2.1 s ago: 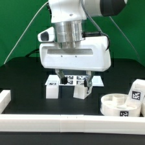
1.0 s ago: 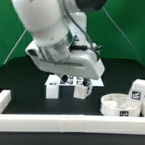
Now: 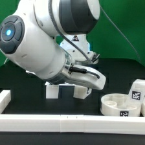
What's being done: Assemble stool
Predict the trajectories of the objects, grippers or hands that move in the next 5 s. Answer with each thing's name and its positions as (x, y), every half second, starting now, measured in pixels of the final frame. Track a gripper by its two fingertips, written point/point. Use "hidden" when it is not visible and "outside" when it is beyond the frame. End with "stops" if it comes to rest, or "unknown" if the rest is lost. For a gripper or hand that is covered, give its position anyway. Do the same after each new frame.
white stool leg: (83, 90) (83, 90) (83, 90) (85, 90) (88, 86) (92, 75) (96, 67) (97, 68) (96, 71) (103, 77) (107, 78)
gripper: (70, 82)/(89, 86) (76, 87)/(96, 88) (75, 88)/(95, 90) (79, 89)/(90, 89) (80, 86)/(90, 86) (86, 70)/(97, 70) (87, 65)/(100, 63) (89, 63)/(102, 62) (88, 60)/(103, 58) (95, 63)/(110, 62) (100, 63)/(115, 62)

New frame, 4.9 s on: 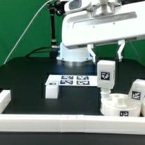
white stool leg: (106, 77) (108, 80) (110, 83) (111, 84) (110, 87) (109, 90) (108, 92) stops
gripper: (100, 63)/(115, 61) (98, 66)/(113, 64) (105, 69)/(120, 68) (105, 71)/(119, 70) (103, 74)/(118, 72) (103, 79)/(117, 78) (102, 79)/(118, 78) (99, 72)/(126, 69) (94, 75)/(121, 72) (94, 75)/(119, 73) (94, 76)/(119, 74)

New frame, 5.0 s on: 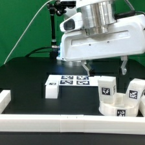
white stool leg: (107, 92) (107, 92) (107, 92) (106, 92) (107, 91) (108, 91) (110, 91) (110, 90) (108, 91) stops
round white stool seat: (119, 105) (119, 105) (119, 105) (118, 105) (120, 105) (121, 106) stops
white stool leg: (135, 94) (135, 94) (135, 94) (134, 94) (136, 94) (136, 95) (137, 96) (136, 96) stops
gripper: (94, 76)/(119, 74) (92, 80)/(118, 82) (101, 82)/(116, 83) (101, 82)/(114, 83) (104, 82)/(114, 84) (112, 81)/(114, 85) (115, 81)/(114, 86) (117, 81)/(110, 85) (120, 77)/(110, 82) (123, 66)/(111, 71) (116, 69)/(121, 74)

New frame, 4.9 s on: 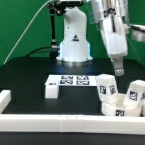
round white stool seat: (122, 106) (122, 106) (122, 106) (122, 106) (122, 106) (122, 106) (121, 106) (119, 106) (118, 106) (118, 106) (121, 106)
gripper: (117, 69)/(119, 74) (113, 70)/(125, 73) (107, 69)/(131, 70) (105, 70)/(133, 69) (104, 72)/(130, 69) (103, 74)/(123, 71) (98, 81)/(117, 76) (101, 84)/(116, 81) (102, 83)/(113, 81) (101, 83)/(114, 82) (104, 82)/(117, 83)

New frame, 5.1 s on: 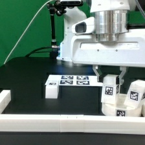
white stool leg: (111, 91) (111, 91) (113, 92) (115, 93) (117, 93) stops
round white stool seat: (122, 106) (122, 106) (123, 108) (124, 110) stops
white stool leg: (136, 95) (136, 95) (132, 99) (127, 102) (124, 103) stops
gripper: (104, 82)/(117, 83) (105, 82)/(115, 84) (107, 82)/(112, 84) (113, 82)/(112, 85) (116, 82)/(112, 85) (123, 73)/(121, 79) (119, 74)/(133, 78) (116, 76)/(138, 78) (110, 79)/(138, 77) (105, 80)/(131, 77) (105, 85)/(125, 80)

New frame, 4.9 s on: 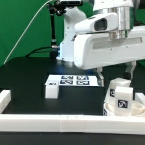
white stool leg: (117, 93) (117, 93) (115, 94) (114, 94) (112, 94) (110, 93) (110, 93) (112, 92) (114, 92) (118, 91) (121, 91)
white stool leg: (123, 103) (123, 103) (123, 103) (123, 103) (123, 103) (123, 103) (124, 103) (122, 102) (118, 102) (114, 101) (112, 99)
gripper: (105, 84)/(126, 80) (109, 86)/(124, 82) (110, 85)/(121, 83) (107, 85)/(121, 84) (107, 84)/(121, 85) (109, 83)/(120, 85) (113, 83)/(119, 85) (118, 83)/(118, 85) (122, 82)/(116, 86) (125, 82)/(117, 85) (131, 82)/(121, 85)

